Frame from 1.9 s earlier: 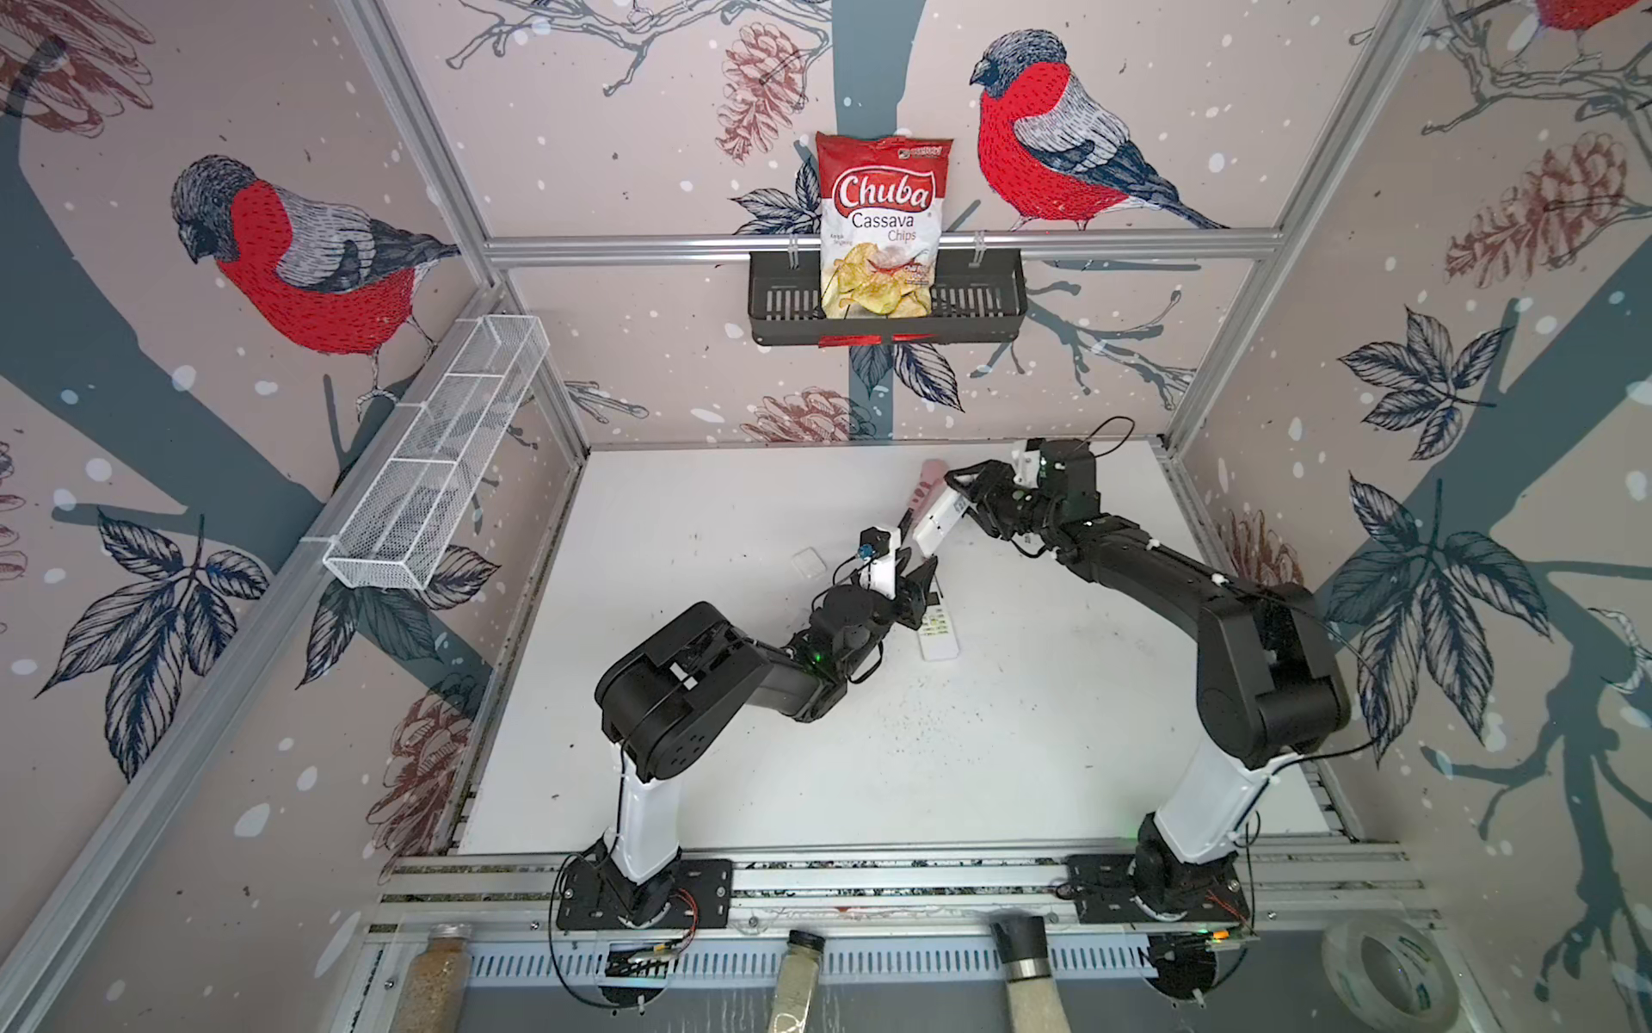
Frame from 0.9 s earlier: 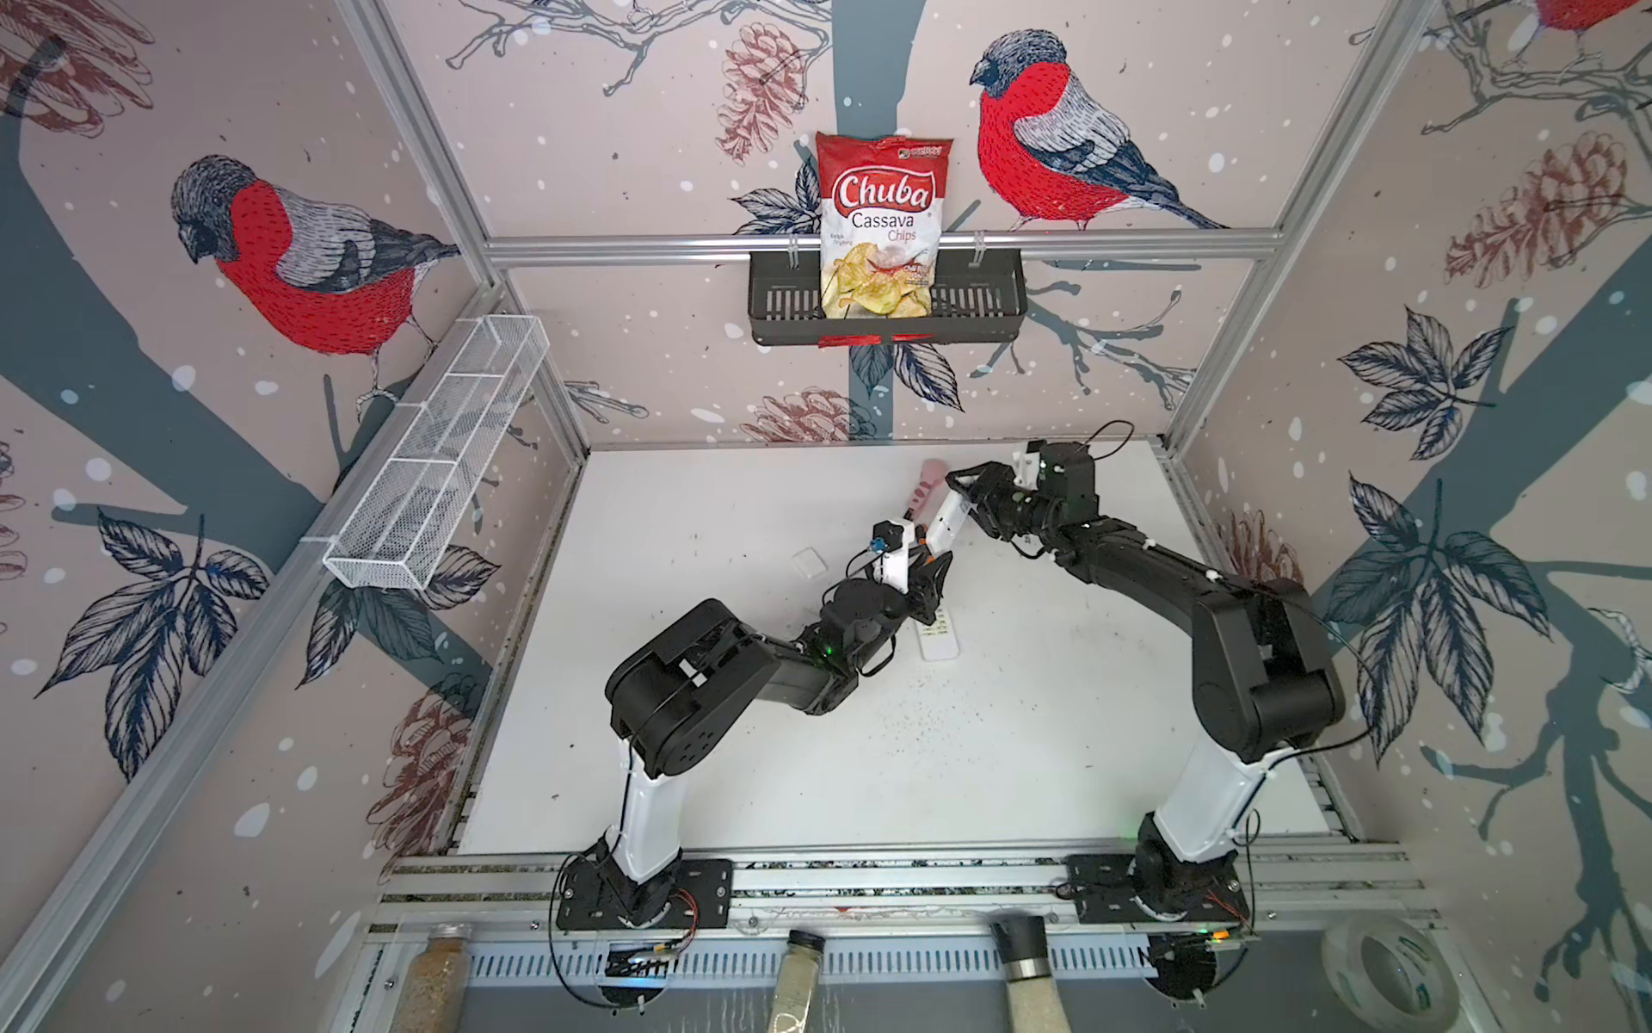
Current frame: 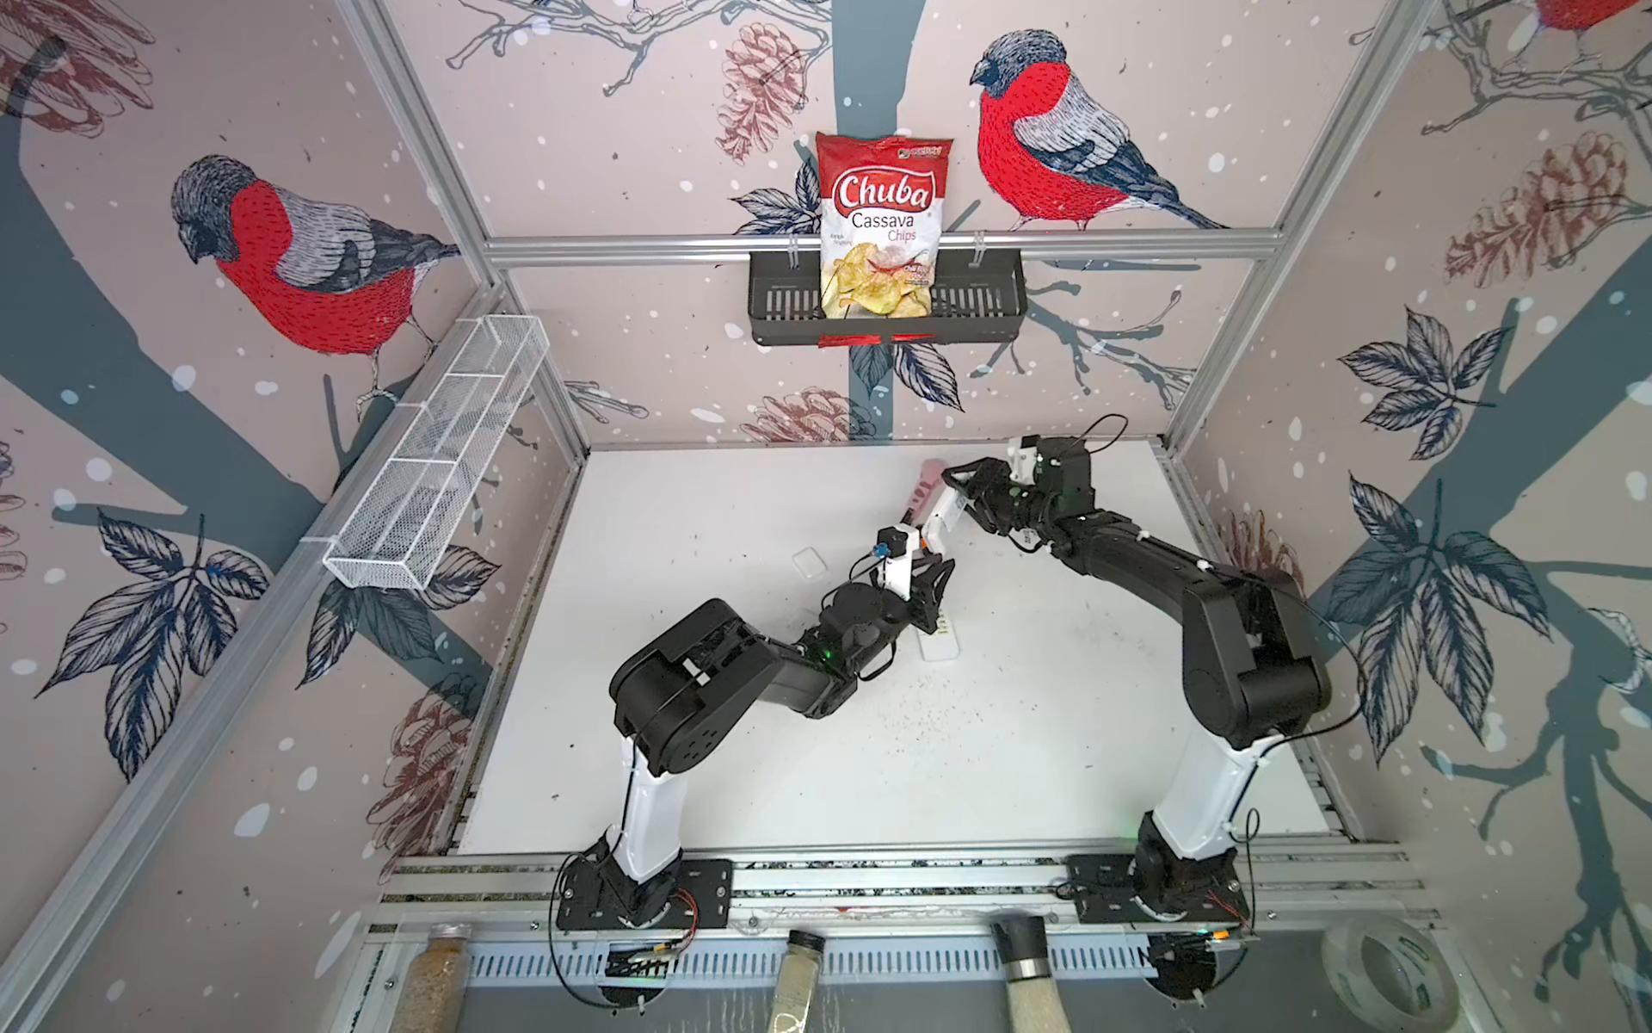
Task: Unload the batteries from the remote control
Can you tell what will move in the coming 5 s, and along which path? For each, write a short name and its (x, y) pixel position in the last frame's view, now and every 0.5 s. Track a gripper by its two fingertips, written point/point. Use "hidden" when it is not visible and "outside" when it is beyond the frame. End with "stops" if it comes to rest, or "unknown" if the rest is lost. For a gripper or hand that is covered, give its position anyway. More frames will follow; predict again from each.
white remote control: (942, 514) (943, 516) (944, 518) (945, 519) (945, 521) (950, 520) (960, 536) (973, 580) (983, 617) stops
white battery cover: (932, 537) hidden hidden hidden (937, 545) (948, 632) (958, 710) stops
robot's left gripper: (943, 558)/(954, 563) (933, 557)/(951, 565) (940, 540)/(959, 548) (958, 542)/(972, 548) (955, 553)/(964, 557) (934, 558)/(942, 562) (863, 550)/(903, 562) (833, 572)/(886, 580) stops
robot's right gripper: (944, 473)/(956, 495) (944, 473)/(956, 495) (941, 477)/(953, 498) (940, 480)/(953, 501) (941, 484)/(954, 505) (945, 488)/(959, 508) (943, 486)/(967, 498) (955, 570)/(986, 570) (959, 599)/(991, 598) (955, 592)/(989, 591) (949, 560)/(987, 559)

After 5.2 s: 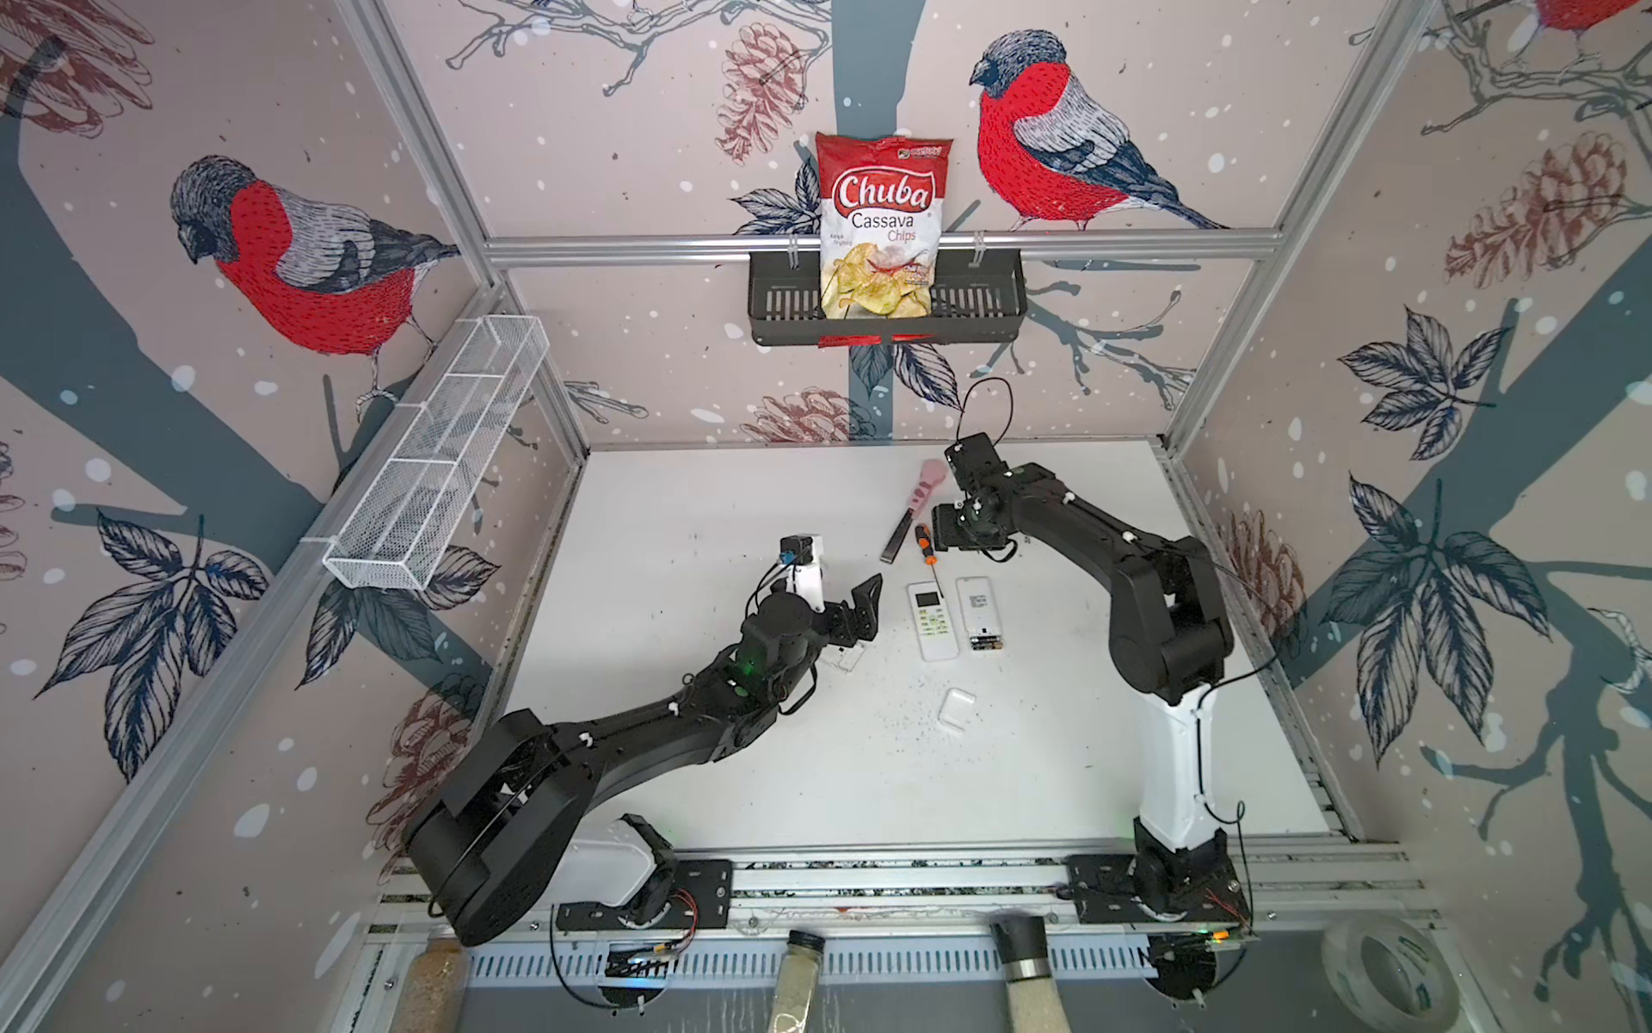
orange and black screwdriver: (929, 553) (929, 553) (934, 553) (941, 546) (953, 525) (953, 522) (951, 525) (946, 527) (940, 529) (930, 526) (900, 533)
robot's left gripper: (822, 570)/(878, 577) (810, 585)/(866, 593) (803, 595)/(859, 601) (803, 596)/(859, 604) (847, 577)/(894, 591) (887, 560)/(935, 578) (920, 549)/(951, 562) (921, 545)/(940, 552) (931, 546)/(936, 549) (923, 544)/(924, 545) (889, 553)/(891, 554)
robot's right gripper: (935, 540)/(970, 539) (918, 536)/(945, 535) (919, 546)/(934, 545) (923, 544)/(934, 544) (942, 507)/(950, 512) (950, 499)/(956, 506) (950, 507)/(956, 514) (942, 514)/(948, 520) (940, 514)/(945, 520) (933, 509)/(945, 522) (921, 497)/(937, 508)

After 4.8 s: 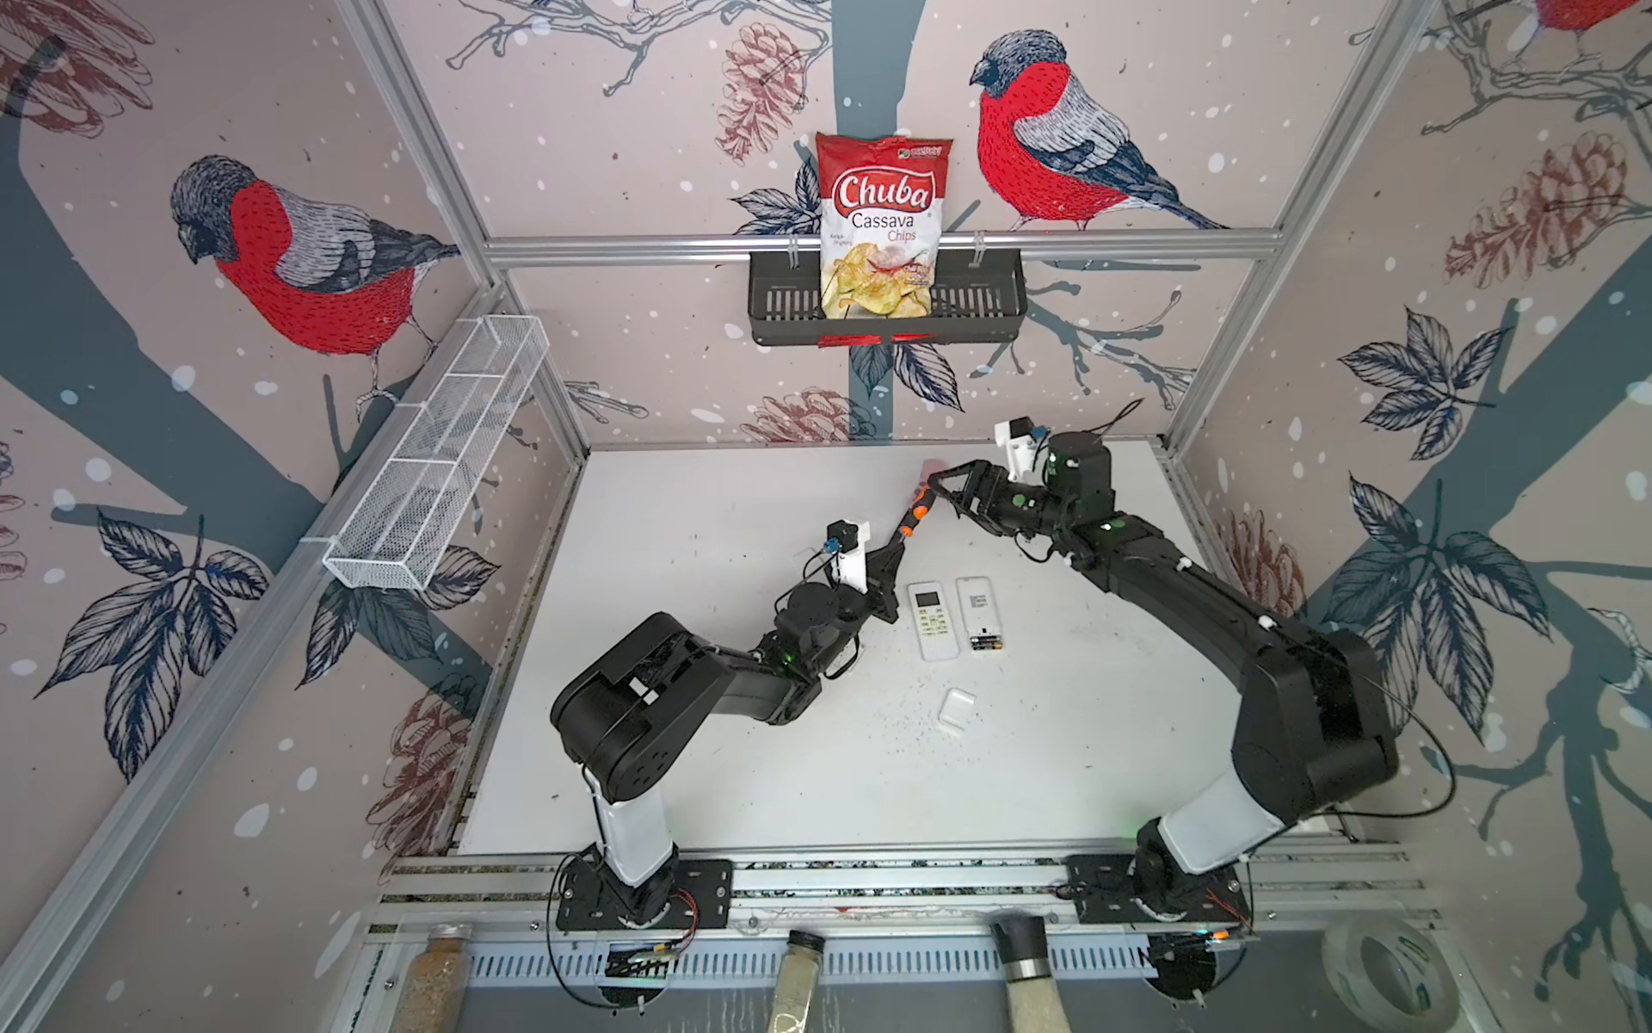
orange and black screwdriver: (909, 524) (888, 545) (888, 545) (884, 558) (885, 556) (885, 557) (890, 550) (910, 520) (978, 532) (1035, 582) (1039, 618)
robot's left gripper: (901, 546)/(903, 546) (877, 559)/(878, 559) (877, 564)/(879, 564) (876, 572)/(878, 572) (878, 564)/(879, 564) (881, 567)/(883, 567) (878, 561)/(879, 562) (851, 528)/(884, 548) (844, 508)/(887, 525) (910, 529)/(953, 551) (932, 551)/(974, 571)
robot's right gripper: (930, 480)/(950, 497) (906, 521)/(915, 527) (885, 549)/(888, 551) (888, 538)/(890, 541) (882, 545)/(883, 547) (881, 541)/(881, 542) (882, 539)/(882, 540) (899, 514)/(900, 516) (971, 507)/(977, 510) (1041, 568)/(1049, 573) (1040, 613)/(1049, 618)

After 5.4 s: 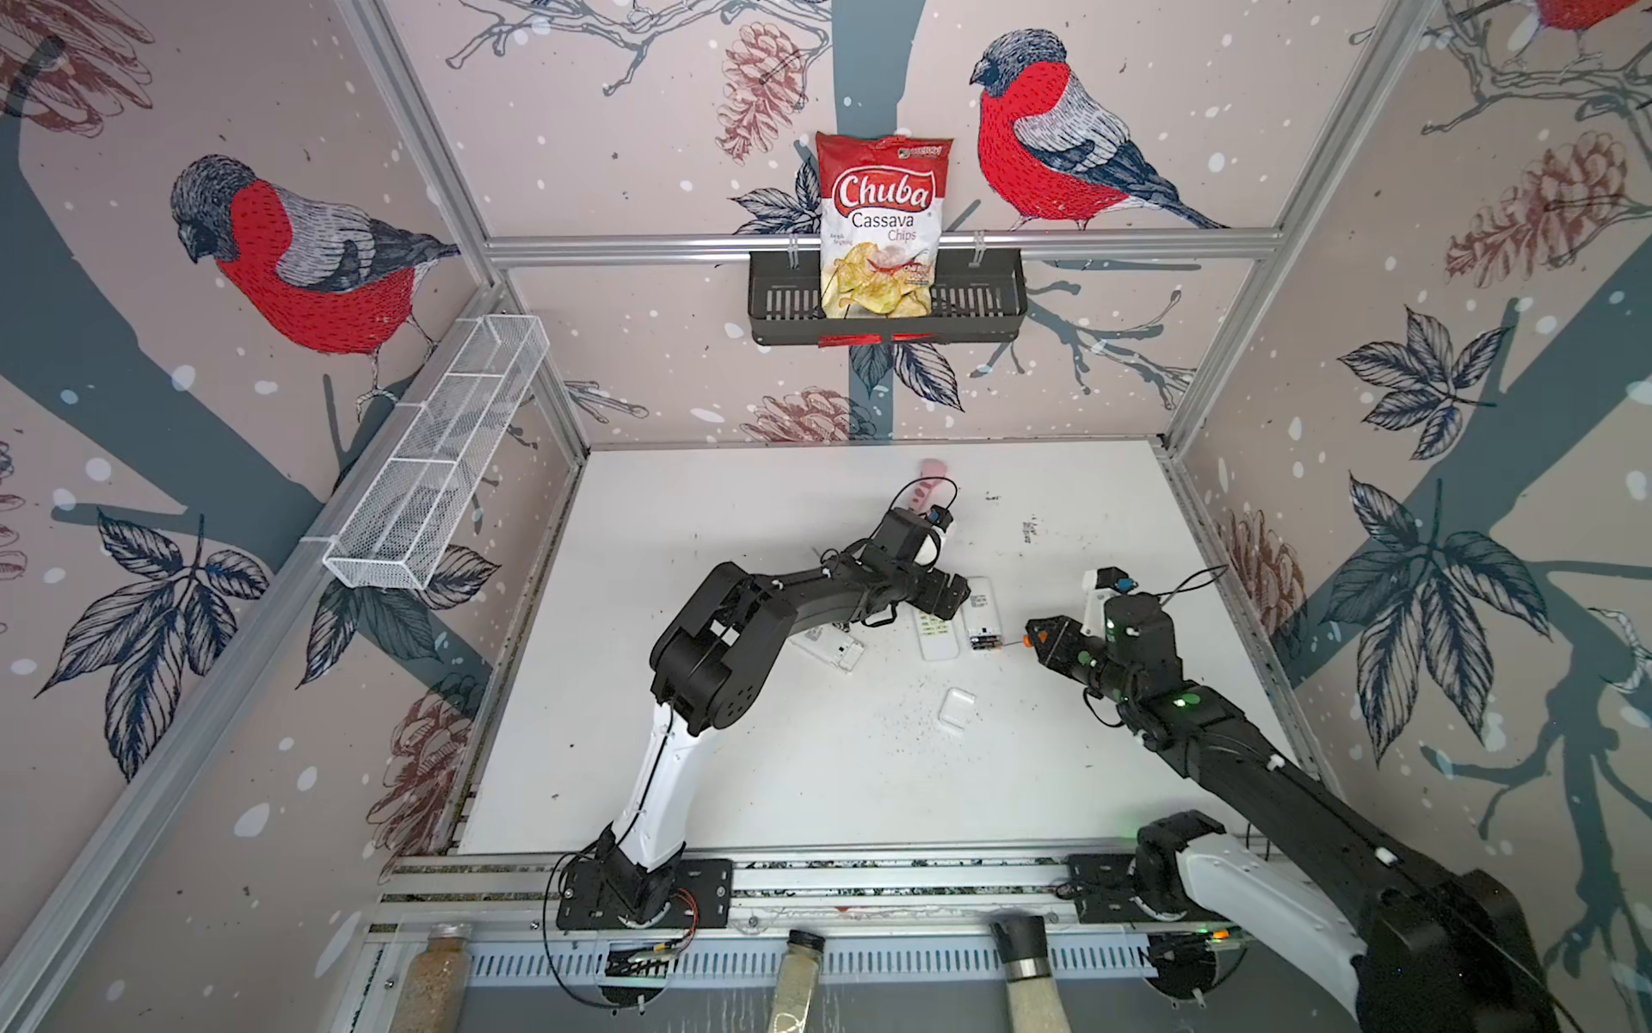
orange and black screwdriver: (1030, 640) (1027, 635) (1026, 634) (1025, 634) (1027, 641) (1027, 647) (1020, 646) (1032, 621) (1042, 598) (1035, 588) (1027, 569)
robot's right gripper: (1029, 625)/(1038, 629) (1024, 618)/(1034, 623) (1024, 616)/(1034, 620) (1021, 618)/(1031, 622) (1025, 630)/(1034, 634) (1030, 638)/(1039, 643) (1024, 636)/(1032, 641) (1026, 613)/(1034, 619) (1051, 586)/(1060, 593) (1037, 576)/(1045, 583) (1014, 558)/(1022, 564)

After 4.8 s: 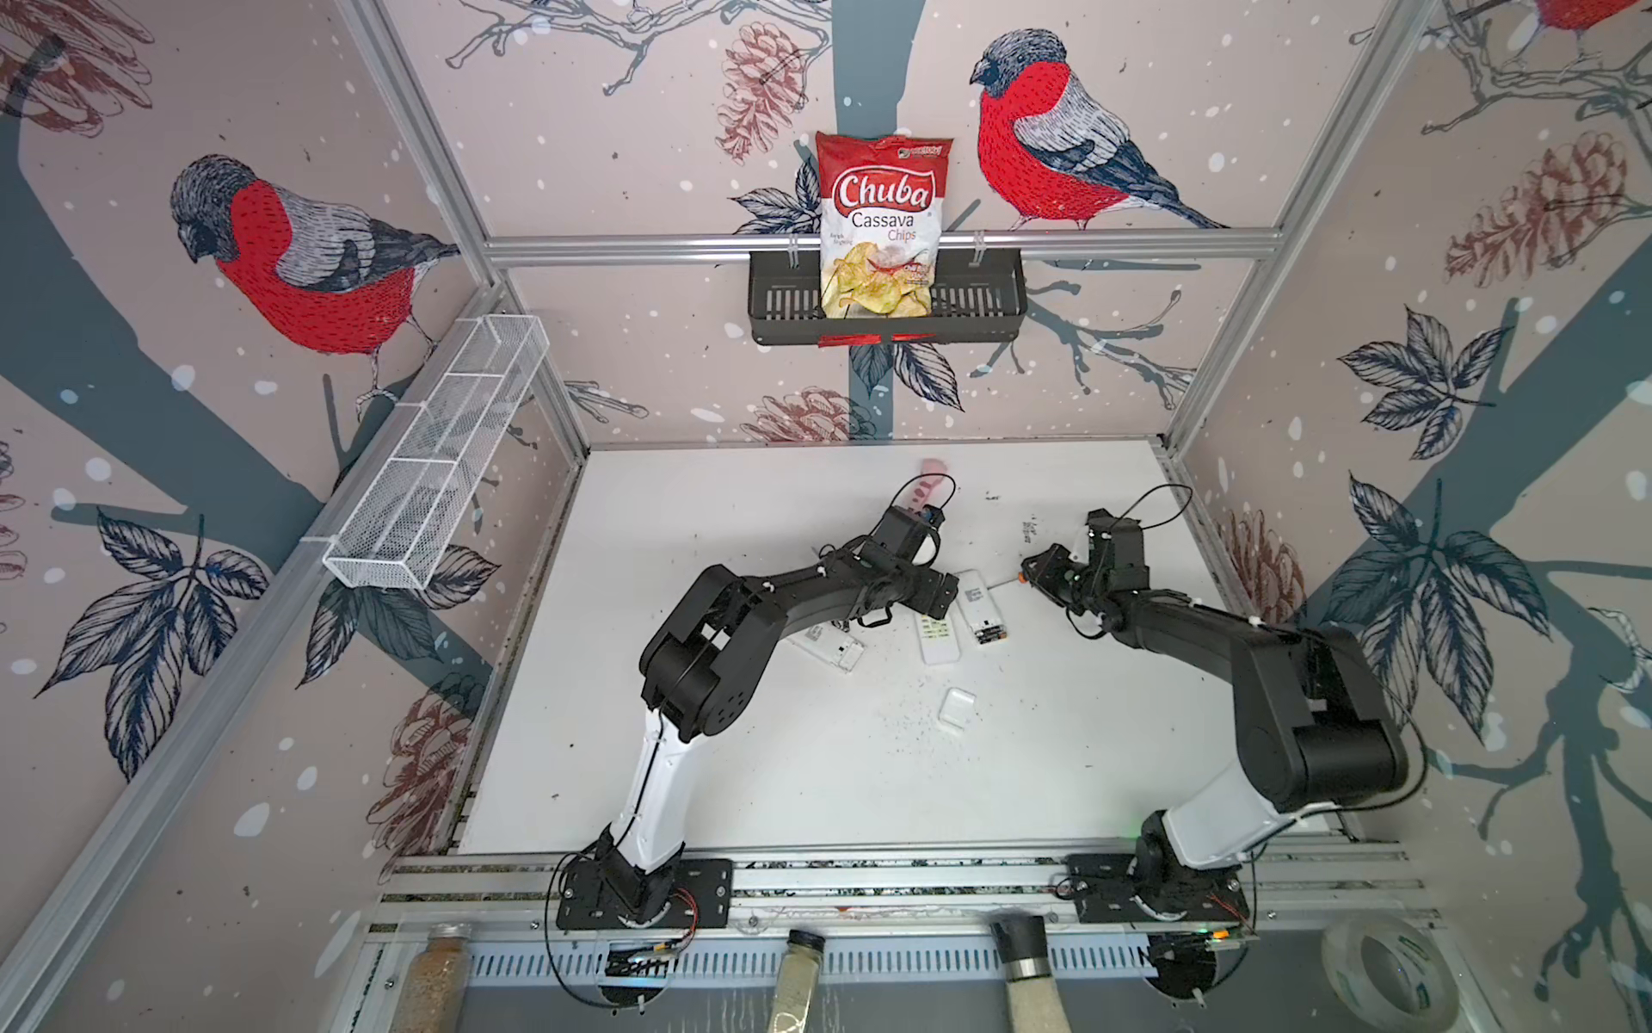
orange and black screwdriver: (1025, 576) (1032, 558) (1051, 602) (1052, 622) (1047, 622) (1042, 620) (1037, 617) stops
robot's left gripper: (910, 573)/(955, 594) (913, 561)/(959, 582) (928, 567)/(962, 588) (944, 579)/(966, 596) (958, 585)/(979, 600) stops
robot's right gripper: (1023, 563)/(1031, 569) (1030, 541)/(1037, 547) (1056, 591)/(1064, 597) (1053, 613)/(1061, 619) (1050, 605)/(1057, 611) (1041, 607)/(1049, 613) (1037, 607)/(1045, 612) (1029, 600)/(1039, 605) (1023, 586)/(1034, 590) stops

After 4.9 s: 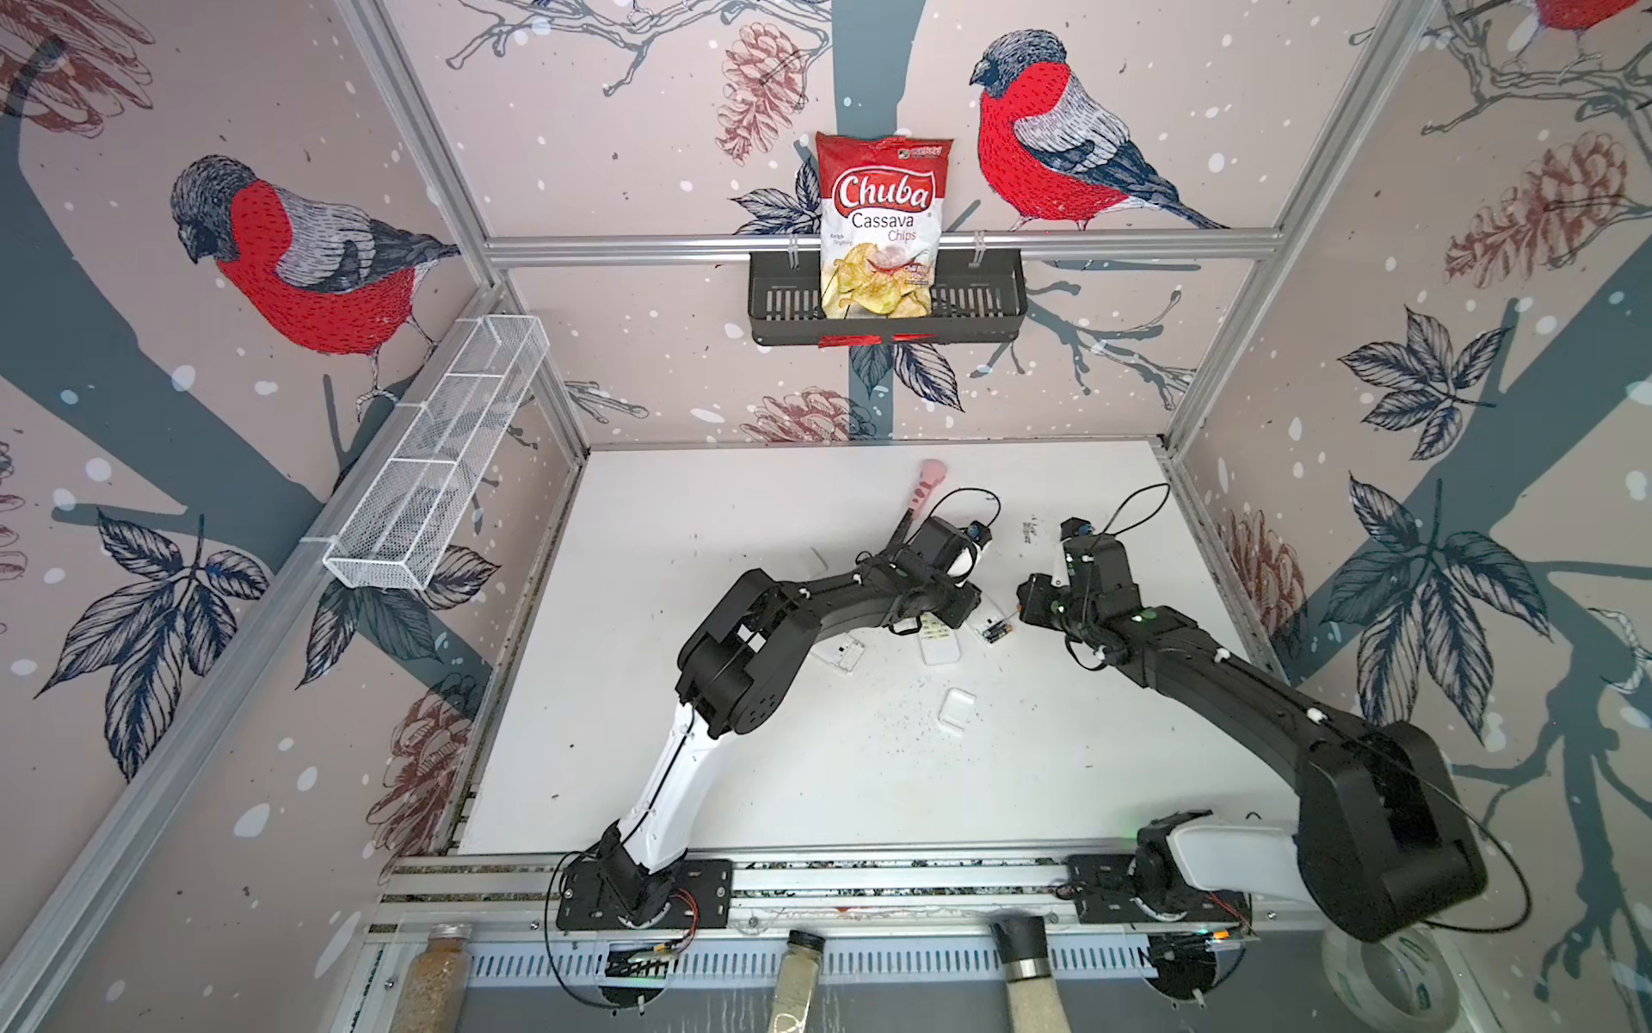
robot's right gripper: (1019, 590)/(1030, 593) (1013, 592)/(1024, 594) (1015, 595)/(1026, 597) (1024, 610)/(1035, 613) (1037, 615)/(1044, 621) stops

